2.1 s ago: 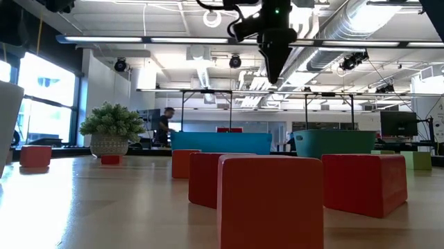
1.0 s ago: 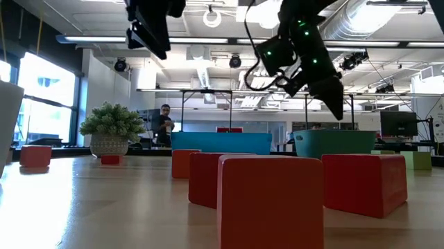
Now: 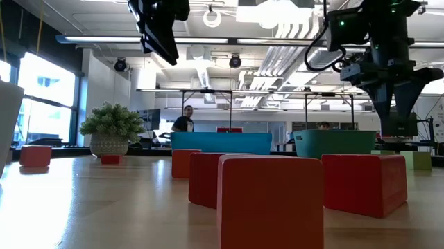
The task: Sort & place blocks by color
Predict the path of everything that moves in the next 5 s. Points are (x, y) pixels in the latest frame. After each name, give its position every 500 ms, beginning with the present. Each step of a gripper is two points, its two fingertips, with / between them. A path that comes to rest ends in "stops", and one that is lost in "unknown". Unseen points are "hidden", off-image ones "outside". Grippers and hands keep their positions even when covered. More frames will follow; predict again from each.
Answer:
green cube block: (416, 160) (416, 160) (416, 160) (416, 160) (417, 161) (387, 144) (338, 116) (273, 60) (252, 99) (251, 122) hidden
robot's left gripper: (175, 64)/(176, 59) (174, 64)/(176, 59) (175, 64)/(176, 59) (175, 64)/(176, 59) (175, 64)/(176, 59) (175, 64)/(176, 59) (178, 63)/(179, 58) (180, 62)/(182, 56) (180, 62)/(183, 56) (179, 62)/(182, 57) (160, 70)/(164, 64)
robot's right gripper: (386, 121)/(403, 121) (402, 136)/(419, 135) (402, 148)/(420, 147) (401, 152)/(422, 151) (408, 160)/(431, 157) (410, 164)/(422, 163) (327, 115)/(337, 117) (266, 59)/(272, 62) (243, 94)/(248, 97) (245, 124)/(251, 127) (243, 124)/(253, 128)

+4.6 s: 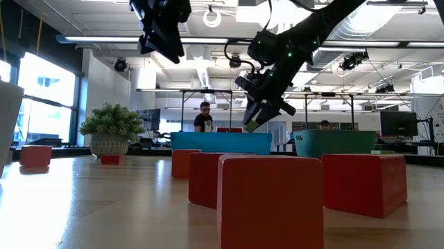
red-orange cube block: (35, 156) (35, 156) (35, 156) (35, 156) (35, 156) (35, 156) (35, 156) (36, 156) (47, 152) (82, 128) (134, 84)
robot's left gripper: (178, 63)/(181, 57) (153, 71)/(158, 66) (105, 87)/(112, 84) (68, 110)/(75, 110) (43, 128)/(50, 131) (38, 141)/(45, 144) (40, 142)/(47, 144) (20, 154)/(26, 157) (30, 156)/(32, 157) (95, 131)/(99, 124) (166, 72)/(169, 59)
robot's right gripper: (245, 124)/(252, 127) (243, 122)/(252, 127) (244, 120)/(253, 125) (245, 120)/(253, 125) (244, 120)/(253, 125) (244, 119)/(253, 125) (243, 119)/(252, 125) (243, 119)/(252, 125) (240, 116)/(249, 124) (219, 68)/(221, 84) (210, 14)/(204, 30)

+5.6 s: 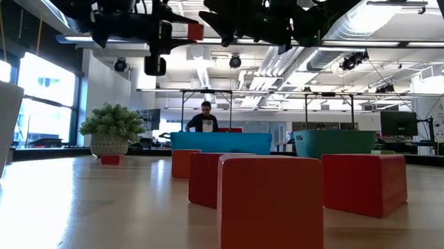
red-orange cube block: (196, 32) (196, 29) (197, 27) (198, 29) (197, 33) (196, 42) (199, 52) (234, 71) (280, 101) (307, 112) (323, 119)
robot's left gripper: (196, 39)/(197, 28) (196, 37)/(197, 26) (198, 34)/(198, 24) (198, 36)/(199, 26) (198, 38)/(199, 27) (196, 49)/(198, 33) (194, 57)/(197, 36) (194, 57)/(197, 37) (195, 57)/(196, 38) (191, 67)/(193, 50) (189, 71)/(190, 57)
robot's right gripper: (204, 3)/(200, 13) (202, 19)/(199, 28) (201, 24)/(199, 30) (196, 24)/(196, 31) (195, 30)/(195, 34) (195, 44)/(197, 48) (197, 51)/(199, 55) (231, 71)/(235, 73) (276, 102)/(281, 102) (312, 118)/(319, 118) (316, 119)/(328, 118)

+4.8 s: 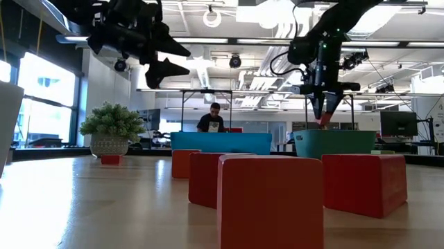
robot's left gripper: (189, 72)/(190, 56) (183, 81)/(184, 67) (174, 80)/(174, 67) (164, 87)/(166, 76) stops
robot's right gripper: (318, 119)/(326, 118) (312, 118)/(326, 119) (296, 90)/(310, 95) (297, 67)/(313, 79) (332, 36)/(356, 54) (409, 47)/outside (440, 57)/outside outside outside outside outside

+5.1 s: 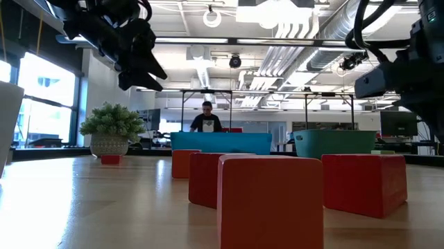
flat green block: hidden hidden hidden hidden (326, 106) (277, 84) (261, 103) (248, 122) hidden hidden hidden
robot's left gripper: (162, 89)/(166, 79) (163, 88)/(166, 79) (163, 88)/(165, 79) (163, 88)/(165, 79) (165, 86)/(167, 78) (164, 87)/(168, 77) (159, 92)/(169, 80) (156, 96)/(166, 84) (153, 98)/(162, 88) (167, 81)/(168, 70) (189, 21)/(182, 15)
robot's right gripper: outside outside outside (440, 172)/outside (307, 99)/(318, 103) (255, 69)/(262, 72) (249, 87)/(254, 89) (242, 121)/(248, 124) (240, 125)/(249, 129) (234, 108)/(244, 117) (230, 79)/(240, 89)

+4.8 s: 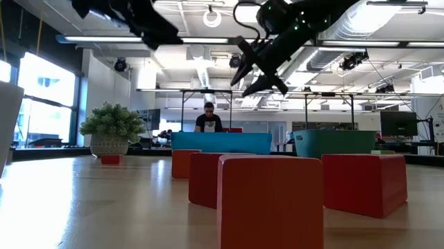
red-orange rectangular block: (187, 164) (187, 164) (187, 164) (187, 164) (187, 164) (197, 163) (195, 163) (200, 156) (217, 125) (229, 86) (236, 66)
robot's left gripper: (183, 42)/(178, 33) (202, 1)/outside (226, 15)/(211, 12) (225, 67)/(196, 72) (210, 132)/(174, 141) (209, 155)/(176, 166) (204, 158)/(178, 166) (199, 158)/(186, 162) (212, 125)/(205, 127) (222, 86)/(221, 88) (228, 69)/(229, 70)
robot's right gripper: (231, 86)/(241, 95) (227, 75)/(237, 86) (231, 54)/(240, 66) (240, 60)/(249, 71) (242, 63)/(252, 74) (243, 64)/(253, 75) (243, 65)/(253, 75) (242, 64)/(252, 74) (237, 49)/(246, 65) (239, 50)/(249, 67) (239, 55)/(250, 70)

